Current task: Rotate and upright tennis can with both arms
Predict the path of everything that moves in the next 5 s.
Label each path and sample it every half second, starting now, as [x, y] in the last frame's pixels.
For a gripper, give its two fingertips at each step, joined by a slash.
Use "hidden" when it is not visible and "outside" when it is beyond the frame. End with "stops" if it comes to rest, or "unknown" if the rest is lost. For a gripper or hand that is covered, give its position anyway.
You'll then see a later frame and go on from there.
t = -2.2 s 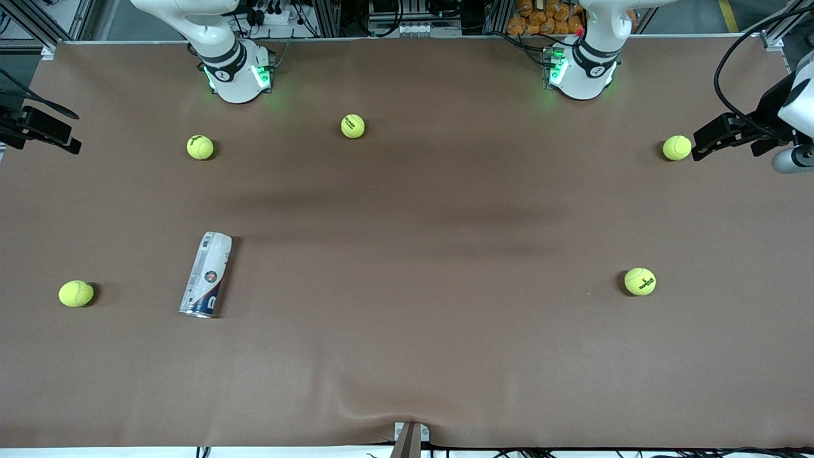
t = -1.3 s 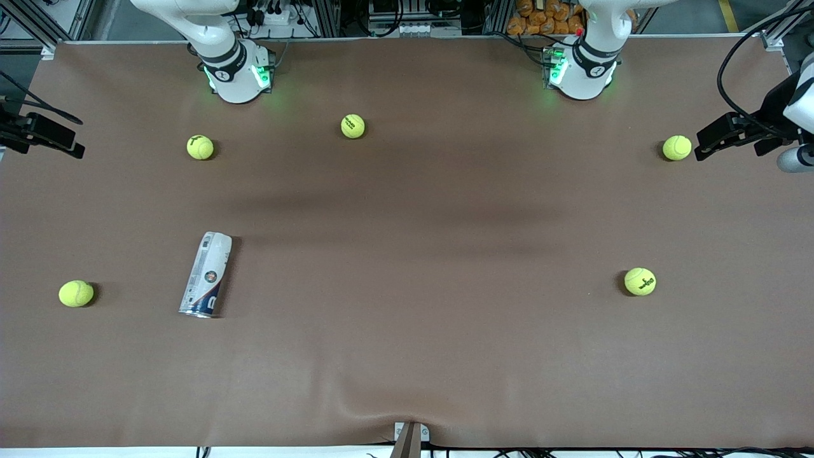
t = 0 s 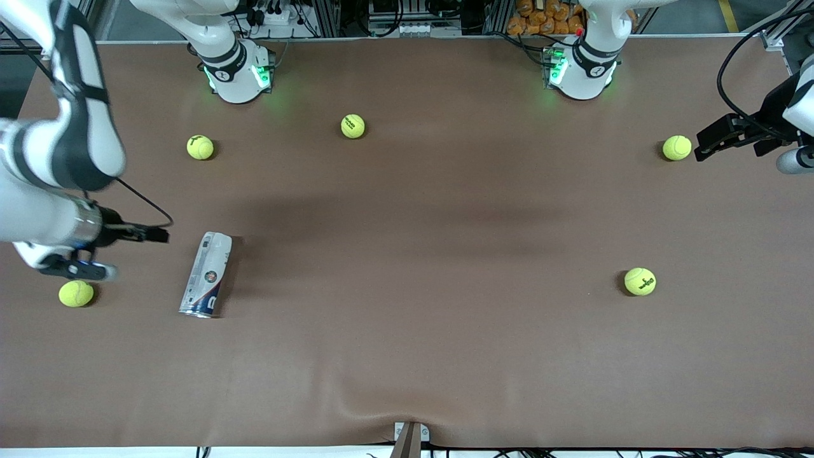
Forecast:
white and blue tennis can: [206, 275] [206, 275] [205, 274] [203, 272] [203, 272] [203, 275] [218, 278] [268, 271] [326, 257] [385, 243] [412, 238]
robot's right gripper: [127, 234]/[165, 238] [180, 269]/[214, 270] [183, 269]/[216, 271] [188, 267]/[221, 269] [193, 267]/[218, 269] [192, 269]/[218, 270] [195, 281]/[222, 276] [262, 275]/[286, 257] [350, 252]/[363, 228] [394, 255]/[397, 232] [411, 251]/[411, 230]

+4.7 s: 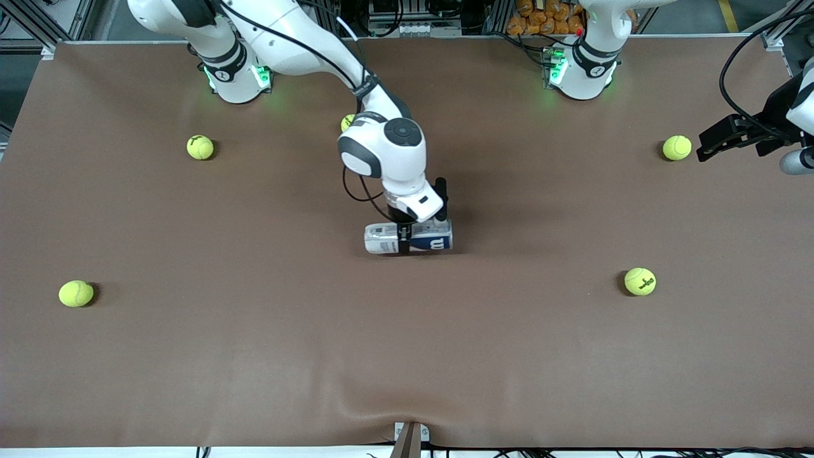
white and blue tennis can: [408, 238] [415, 238] [417, 245] [417, 253] [417, 256] [417, 256] [417, 256] [417, 256] [417, 256] [413, 256] [411, 262]
robot's left gripper: [701, 157]/[756, 152] [701, 157]/[755, 152] [695, 158]/[749, 153] [662, 172]/[711, 171] [589, 213]/[630, 216] [532, 238]/[561, 239] [487, 255]/[505, 253] [471, 259]/[480, 255] [459, 259]/[465, 256] [443, 258]/[445, 256] [439, 264]/[439, 264]
robot's right gripper: [405, 252]/[406, 230] [411, 253]/[412, 232] [415, 256]/[417, 230] [417, 230]/[424, 201] [357, 226]/[382, 197] [179, 214]/[232, 194] [54, 176]/[110, 170] [28, 143]/[83, 142] [30, 121]/[82, 123] [15, 118]/[68, 122] [29, 139]/[81, 143]

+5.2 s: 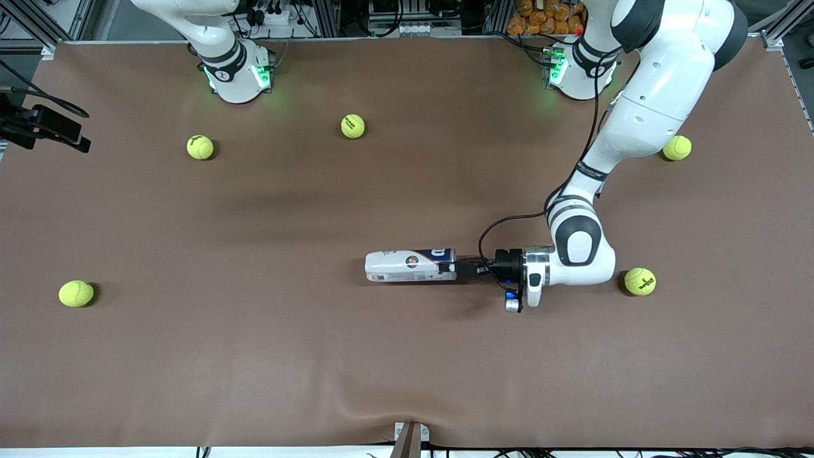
white and blue tennis can: [411, 266] [411, 252] [411, 238] [411, 218] [409, 201] [412, 190] stops
robot's left gripper: [439, 267]/[439, 267] [439, 269]/[439, 268] [434, 250]/[435, 249] [421, 219]/[422, 218] [402, 195]/[404, 194] [400, 180]/[402, 180] [396, 182]/[401, 181] [383, 184]/[410, 180] [414, 176]/[458, 165] [539, 177]/[590, 164] [640, 165]/[694, 158]
robot's right gripper: [36, 144]/[87, 147] [26, 141]/[77, 145] [22, 140]/[74, 144] stops

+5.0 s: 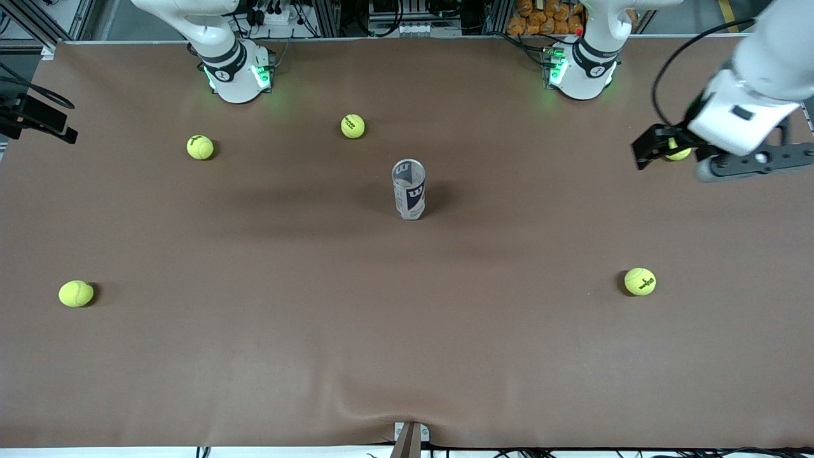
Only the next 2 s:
robot's left gripper: [637, 165]/[691, 158] [670, 158]/[723, 152] [692, 146]/[747, 138] [701, 145]/[752, 137] [704, 143]/[755, 135]

